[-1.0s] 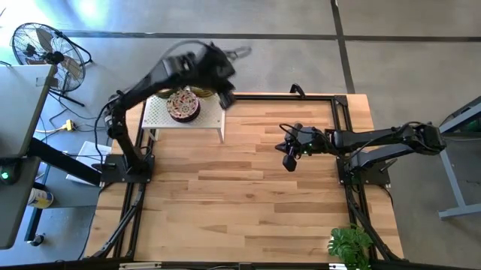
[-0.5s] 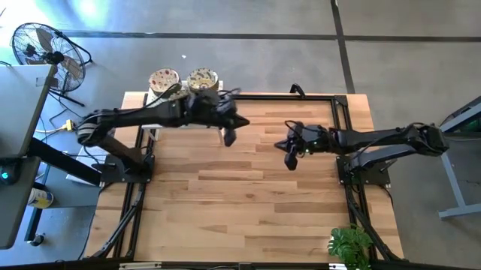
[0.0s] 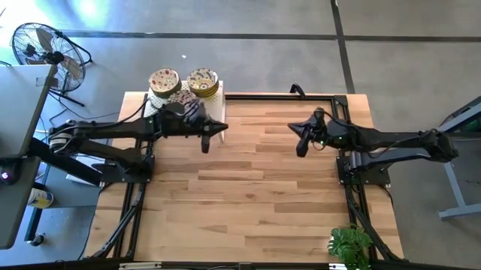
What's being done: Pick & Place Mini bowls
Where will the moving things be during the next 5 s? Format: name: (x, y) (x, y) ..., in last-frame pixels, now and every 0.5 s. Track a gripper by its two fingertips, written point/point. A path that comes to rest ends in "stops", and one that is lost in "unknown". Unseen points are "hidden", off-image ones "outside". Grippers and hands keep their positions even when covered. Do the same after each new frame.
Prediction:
robot's left gripper: (229, 126)/(229, 126) (206, 128)/(206, 128) (186, 132)/(186, 132) (187, 146)/(187, 146) (191, 143)/(191, 143) (191, 145)/(191, 145) (191, 143)/(191, 143) (191, 143)/(191, 143) (190, 139)/(190, 139) stops
robot's right gripper: (288, 126)/(288, 126) (290, 123)/(290, 123) (292, 130)/(292, 129) (300, 133)/(300, 133) (299, 135)/(299, 135) (307, 136)/(307, 136) (305, 137)/(305, 137) (305, 136)/(305, 136) (305, 134)/(305, 134) (303, 136)/(303, 136) (306, 133)/(306, 133)

